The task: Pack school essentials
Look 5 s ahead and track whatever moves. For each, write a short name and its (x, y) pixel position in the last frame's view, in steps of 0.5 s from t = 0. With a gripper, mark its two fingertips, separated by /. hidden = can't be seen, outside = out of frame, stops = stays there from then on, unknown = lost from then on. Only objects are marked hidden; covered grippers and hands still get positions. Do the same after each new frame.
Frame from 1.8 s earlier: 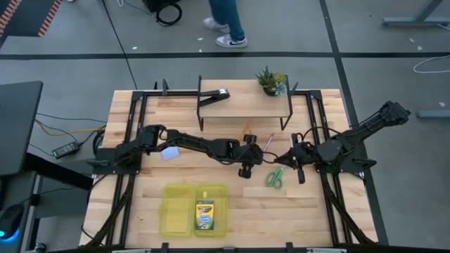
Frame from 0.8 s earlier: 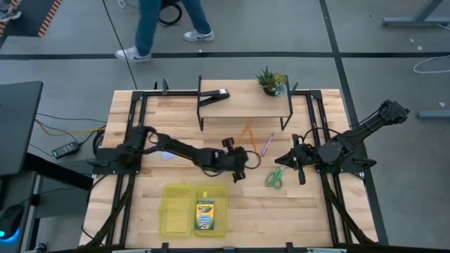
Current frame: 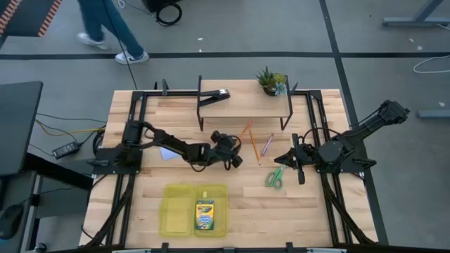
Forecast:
orange pencil with eraser cap: (241, 136) (241, 136) (242, 137) (244, 137) (245, 140) (245, 145) (245, 150) (233, 169) (220, 188) (209, 203) (207, 205)
robot's left gripper: (237, 139)/(241, 144) (238, 138)/(243, 142) (238, 141)/(241, 144) (238, 144)/(239, 144) (239, 146)/(239, 146) (241, 148)/(241, 148) (238, 155)/(239, 156) (230, 169)/(231, 170) (215, 190)/(214, 192) (197, 196)/(196, 198) (199, 196)/(197, 197)
robot's right gripper: (274, 161)/(274, 160) (274, 161)/(274, 160) (274, 161)/(274, 160) (274, 161)/(274, 160) (274, 161)/(274, 160) (274, 162)/(274, 161) (275, 162)/(274, 161) (275, 162)/(275, 160) (275, 158)/(275, 157) (275, 148)/(275, 147) (272, 145)/(272, 144)

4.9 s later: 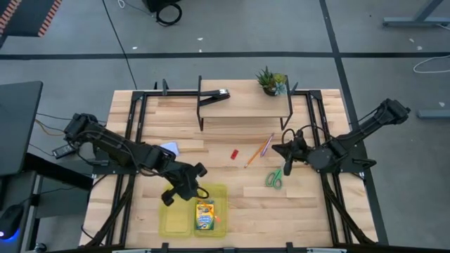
orange pencil with eraser cap: (206, 204) (209, 207) (213, 209) (217, 213) stops
robot's left gripper: (198, 195)/(196, 197) (204, 198)/(202, 199) (214, 203)/(212, 203) (215, 207)/(214, 207) (215, 210)/(214, 210) (217, 210)/(212, 209) (226, 201)/(220, 203) (247, 179)/(246, 184) (249, 164)/(251, 170) stops

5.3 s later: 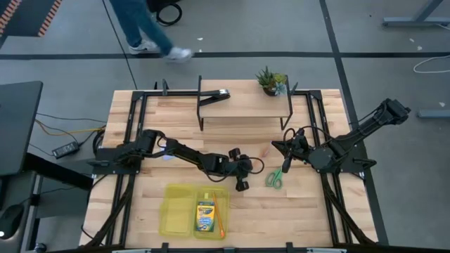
purple pen: (277, 150) (287, 160) stops
robot's left gripper: (248, 168)/(248, 169) (247, 167)/(247, 167) (245, 166)/(245, 166) (239, 164)/(239, 164) (249, 153)/(251, 159) (249, 150)/(250, 155) (245, 152)/(245, 153) (240, 153)/(240, 153) (239, 154)/(239, 156) (233, 154)/(233, 158) (235, 156)/(235, 158)

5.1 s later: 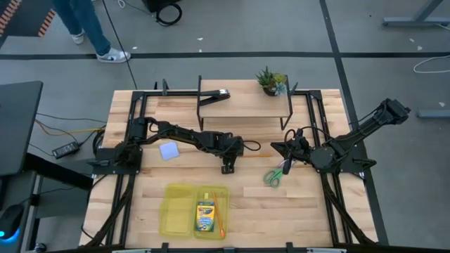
yellow-orange pencil: (253, 156) (253, 156) (249, 156) (241, 161) (230, 171) (221, 175) (229, 171) (231, 171) (231, 172) (232, 171) (233, 168)
robot's left gripper: (235, 156)/(235, 157) (235, 156)/(235, 156) (233, 154)/(233, 154) (225, 160)/(225, 160) (219, 168)/(219, 168) (210, 173)/(210, 173) (216, 169)/(215, 173) (222, 163)/(220, 166) (223, 159)/(221, 163) (221, 155)/(219, 160) (217, 160)/(217, 161)

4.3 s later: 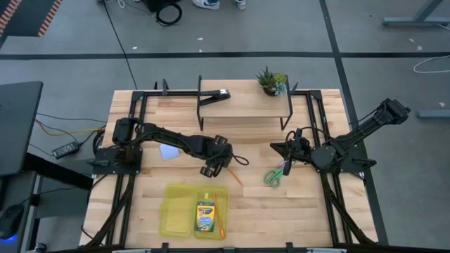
yellow-orange pencil: (231, 172) (233, 169) (234, 166) (236, 166) (237, 166) (237, 166) (238, 166) (239, 166) stops
robot's left gripper: (222, 156)/(219, 162) (219, 158)/(217, 161) (217, 161)/(217, 162) (222, 160)/(222, 160) (220, 157)/(219, 162) (219, 160)/(218, 163) (218, 162)/(218, 162) (223, 159)/(223, 159) (235, 159)/(234, 162) (242, 160)/(241, 167) (240, 163)/(239, 169)

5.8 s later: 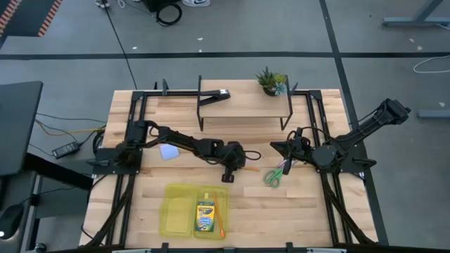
robot's left gripper: (238, 166)/(238, 167) (239, 167)/(239, 167) (241, 166)/(240, 168) (228, 166)/(228, 167) (212, 163)/(212, 165) (209, 161)/(209, 162) (209, 162)/(209, 162) (208, 161)/(208, 162) (204, 159)/(204, 159) (192, 155)/(192, 155) (184, 151)/(184, 152)
robot's right gripper: (270, 144)/(270, 143) (270, 144)/(270, 143) (263, 162)/(263, 161) (252, 166)/(254, 161) (242, 166)/(245, 159) (240, 162)/(242, 155) (242, 159)/(245, 152) (242, 161)/(245, 154) (247, 166)/(249, 159) (246, 168)/(248, 161) (238, 168)/(241, 161)

